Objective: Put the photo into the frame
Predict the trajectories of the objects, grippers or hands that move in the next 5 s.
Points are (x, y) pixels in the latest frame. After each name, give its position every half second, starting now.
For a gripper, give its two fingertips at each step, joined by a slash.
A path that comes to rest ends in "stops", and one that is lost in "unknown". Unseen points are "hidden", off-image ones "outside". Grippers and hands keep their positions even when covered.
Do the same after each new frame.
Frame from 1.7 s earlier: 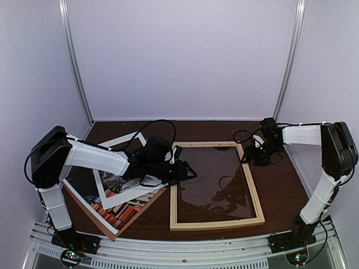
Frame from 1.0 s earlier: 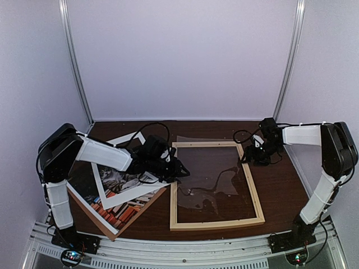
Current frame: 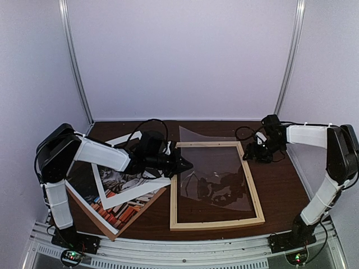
clear plastic sheet: (211, 169) (212, 166) (212, 161) (209, 158) (205, 158) (216, 151) (228, 158) (220, 177) (213, 177) (210, 177) (209, 178)
robot's left gripper: (192, 166)/(192, 166) (195, 160)/(195, 160) (196, 153)/(196, 153) (193, 151)/(193, 151) (189, 148)/(189, 148) (205, 137)/(205, 137) (214, 148)/(214, 148) (197, 181)/(197, 181) (194, 178)/(194, 178) (192, 177)/(192, 177) (191, 179)/(191, 179)
robot's right gripper: (243, 159)/(255, 161) (245, 159)/(257, 162) (246, 166)/(256, 168) (244, 174)/(252, 176) (238, 173)/(247, 176) (255, 160)/(266, 164) (267, 157)/(278, 162) (266, 157)/(277, 162) (260, 160)/(270, 165) (246, 166)/(258, 169) (240, 166)/(257, 170)

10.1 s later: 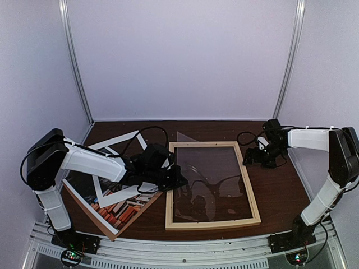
robot's left gripper: (187, 182)/(187, 182) (188, 182)/(188, 182) (189, 182)/(189, 182) (187, 184)/(192, 181) (185, 186)/(194, 182) (184, 187)/(195, 183) (183, 188)/(195, 183) (180, 187)/(195, 182) (174, 187)/(189, 183) (170, 186)/(186, 182) (160, 175)/(177, 175)
robot's right gripper: (243, 163)/(261, 166) (243, 163)/(261, 166) (243, 163)/(261, 166) (243, 163)/(261, 166) (236, 159)/(253, 161) (209, 165)/(224, 167) (204, 170)/(219, 172) (204, 170)/(219, 172) (205, 171)/(220, 172) (205, 171)/(221, 172) (208, 168)/(224, 169)

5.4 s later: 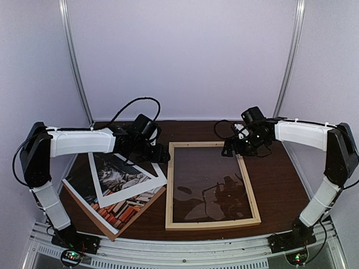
clear plastic sheet: (208, 182) (208, 182) (208, 182) (208, 182) (210, 181) (215, 180) (219, 179) stops
wooden picture frame: (208, 183) (208, 183) (208, 183) (208, 183) (210, 182) (215, 181) (219, 179) stops
white mat border: (123, 166) (123, 166) (123, 166) (123, 166) (125, 167) (129, 168) (132, 168) (133, 168) stops
robot's left gripper: (154, 158)/(170, 159) (156, 164)/(172, 167) (154, 166)/(169, 170) (152, 164)/(167, 168) (142, 161)/(157, 166) (126, 162)/(142, 166) (104, 165)/(120, 165) (94, 171)/(109, 169) (93, 173)/(109, 170) stops
robot's right gripper: (222, 154)/(240, 154) (234, 164)/(252, 162) (240, 169)/(252, 168) (242, 173)/(250, 173) (242, 171)/(247, 171) (246, 166)/(250, 166) (252, 164)/(258, 165) (224, 151)/(236, 151) (172, 164)/(184, 161) (159, 169)/(172, 166) (166, 166)/(180, 163)

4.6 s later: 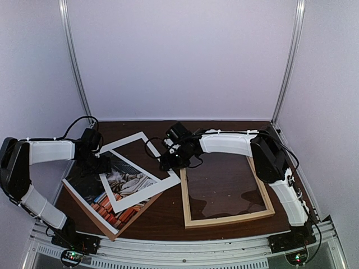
white mat border: (133, 168) (136, 168) (136, 168) (136, 167) (135, 165) (135, 164) (134, 163) (135, 162) (140, 166) stops
robot's left gripper: (94, 172)/(110, 170) (93, 175)/(109, 173) (95, 178)/(108, 175) (100, 177)/(110, 173) (104, 175)/(112, 171) (107, 174)/(113, 171) (110, 172)/(113, 171) (111, 170)/(112, 170) stops
robot's right gripper: (161, 169)/(175, 167) (167, 166)/(181, 163) (166, 167)/(178, 163) (165, 169)/(175, 166) (163, 169)/(172, 168) (161, 171)/(169, 170) (159, 173)/(167, 173) (157, 174)/(168, 172) (160, 174)/(172, 171) stops

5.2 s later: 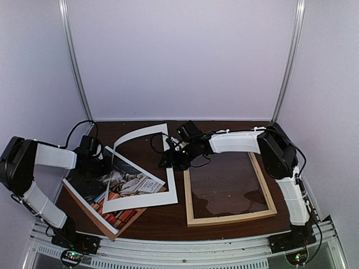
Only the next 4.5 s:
white mat border: (140, 167) (140, 166) (140, 166) (144, 166) (166, 166) (207, 169) (229, 174) (227, 173) (225, 173) (224, 175)
robot's left gripper: (112, 170)/(112, 170) (112, 170)/(112, 170) (112, 170)/(112, 170) (108, 174)/(114, 171) (99, 166)/(112, 161) (100, 166)/(114, 161) (103, 167)/(117, 162) (106, 166)/(120, 161) stops
robot's right gripper: (160, 166)/(170, 168) (160, 160)/(167, 163) (164, 159)/(167, 161) (165, 160)/(165, 160) (185, 148)/(185, 148) (242, 148)/(242, 148) (256, 159)/(256, 159) (255, 159)/(255, 159) (252, 160)/(253, 160) (251, 165)/(252, 165)

